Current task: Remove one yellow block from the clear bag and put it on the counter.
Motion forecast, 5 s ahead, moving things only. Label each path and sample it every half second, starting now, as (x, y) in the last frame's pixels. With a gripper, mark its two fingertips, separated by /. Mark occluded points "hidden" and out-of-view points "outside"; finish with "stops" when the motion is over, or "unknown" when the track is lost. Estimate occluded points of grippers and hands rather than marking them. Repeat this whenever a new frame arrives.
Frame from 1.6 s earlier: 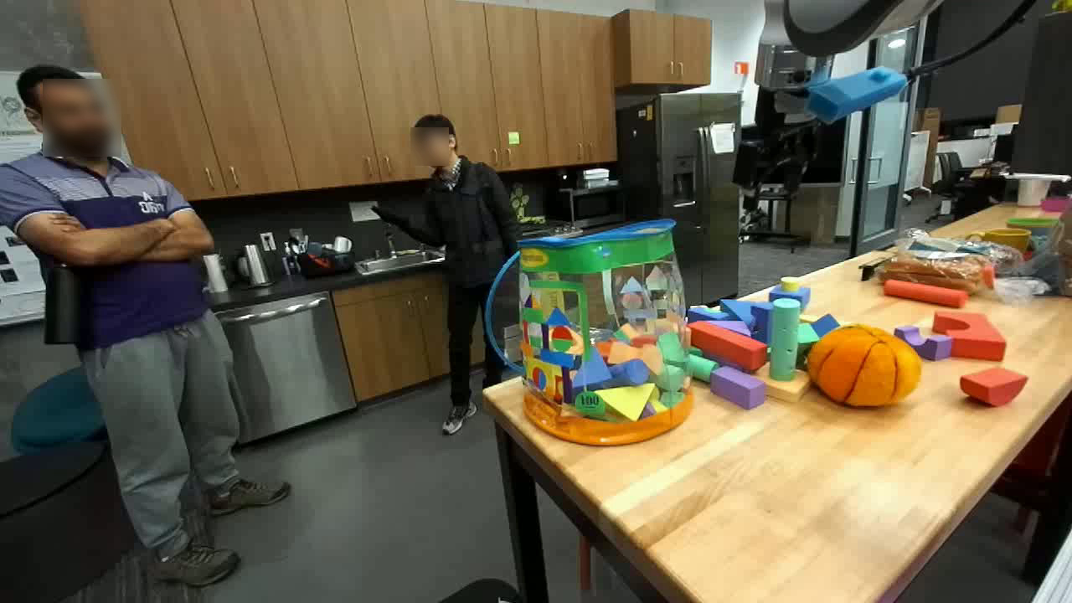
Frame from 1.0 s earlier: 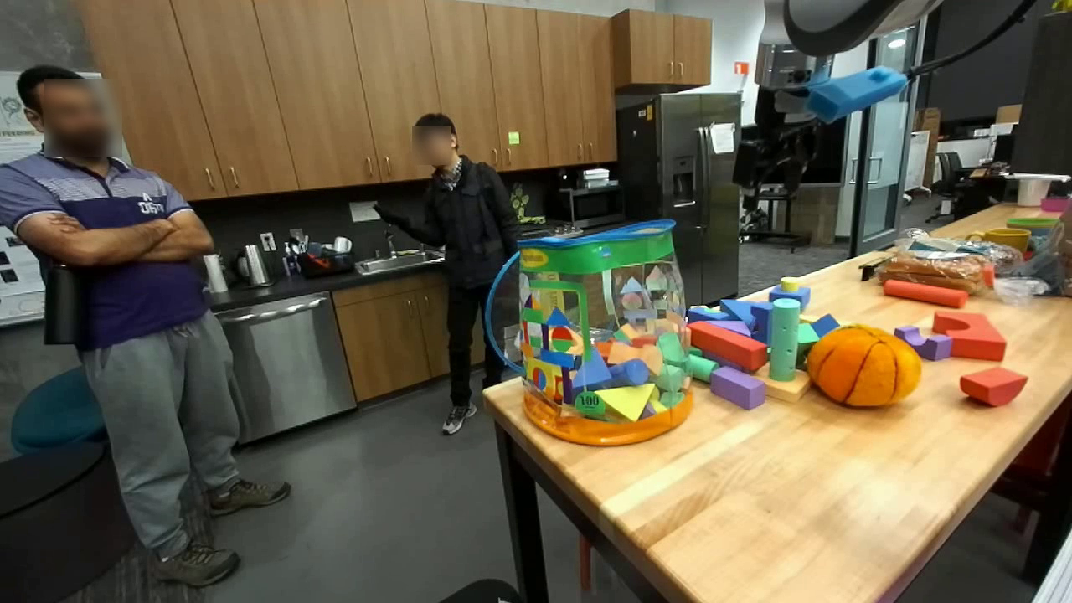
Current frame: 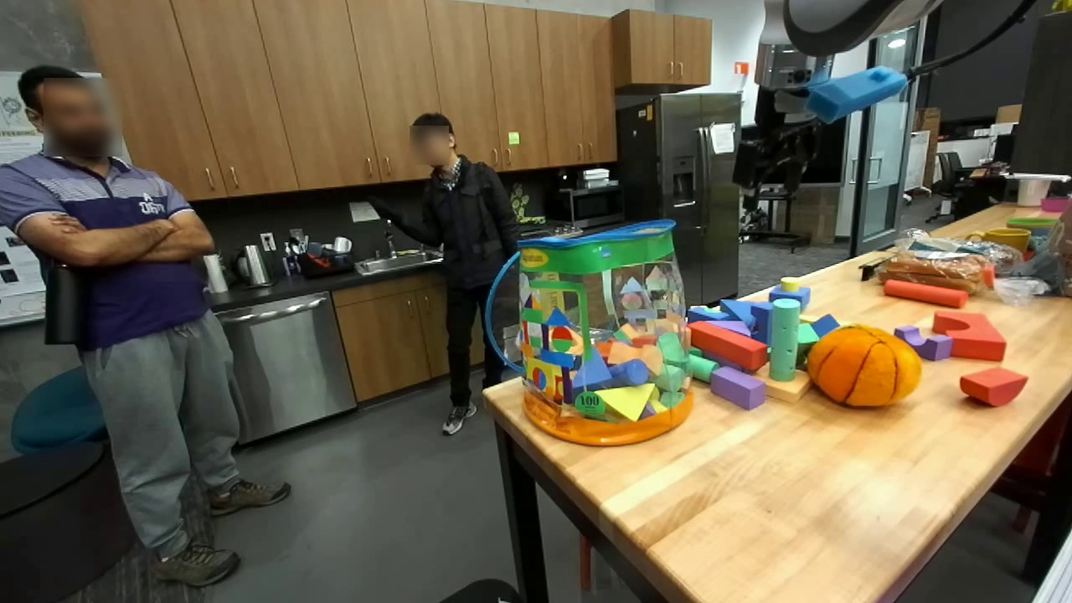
gripper: (789, 193)/(751, 211) (789, 193)/(751, 211) (789, 193)/(751, 211) (789, 193)/(751, 211) (789, 193)/(751, 211) (777, 166)/(740, 186) (725, 102)/(690, 126) (658, 106)/(627, 133) (615, 146)/(586, 173) (600, 177)/(574, 206) (601, 184)/(575, 213)

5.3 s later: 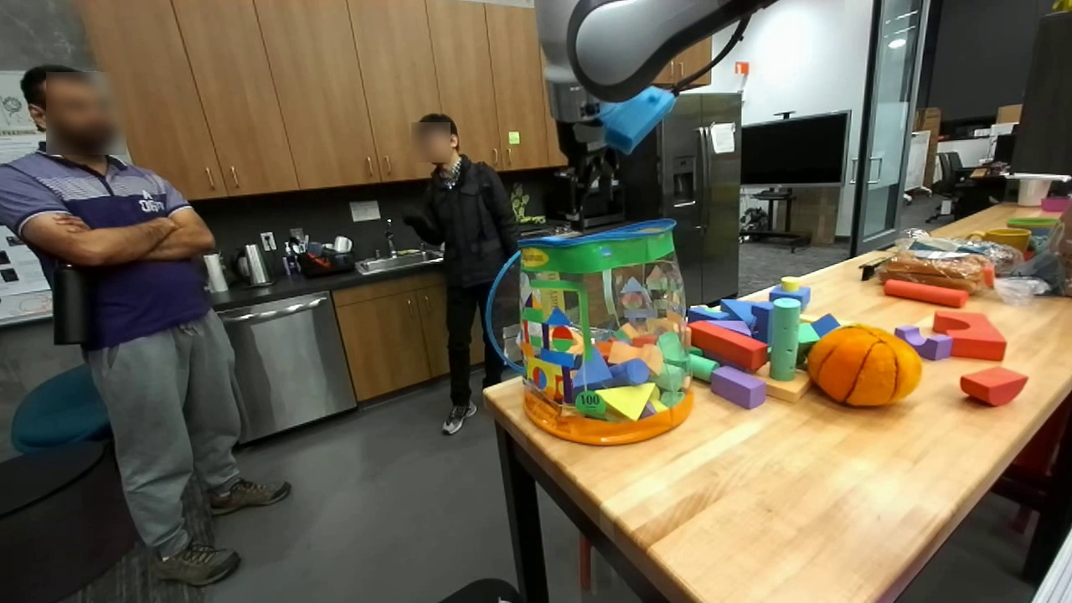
gripper: (605, 203)/(580, 231) (600, 237)/(577, 266) (580, 261)/(558, 291) (583, 261)/(560, 290) (571, 276)/(547, 303) (567, 280)/(543, 307) (566, 313)/(541, 339) (568, 333)/(542, 359) stops

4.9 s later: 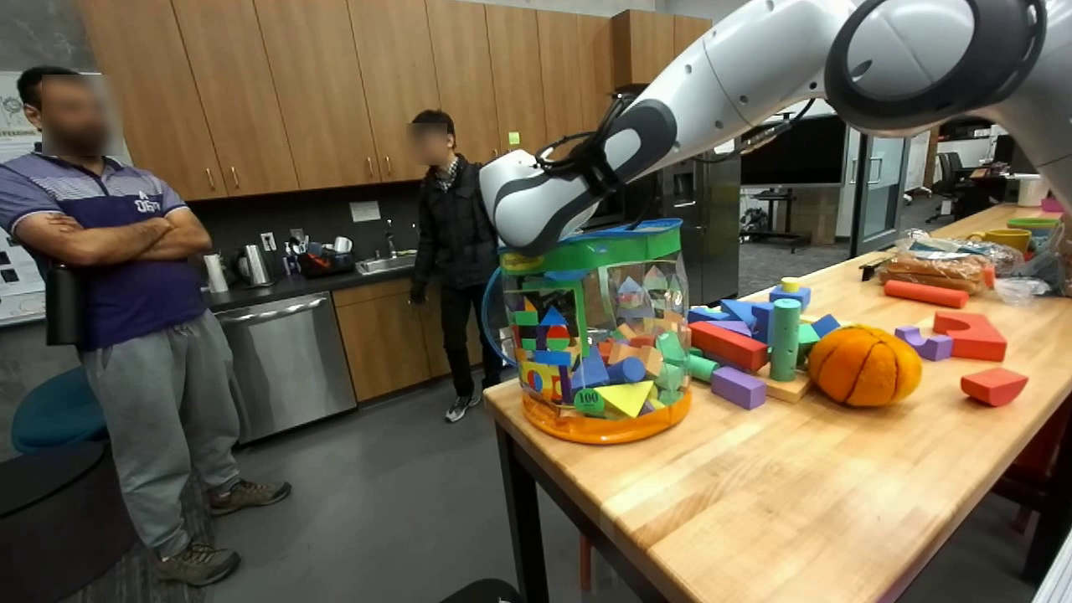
yellow block: hidden hidden hidden hidden hidden (572, 278) (586, 218) (617, 172) (680, 186) (726, 226) (754, 271)
gripper: (575, 338)/(549, 364) (557, 337)/(530, 362) (550, 346)/(535, 360) (547, 351)/(542, 355) (551, 331)/(546, 336) (567, 282)/(562, 287) (574, 218)/(569, 222) (608, 176)/(602, 179) (670, 189)/(664, 192) (722, 226)/(716, 228) (748, 281)/(741, 282)

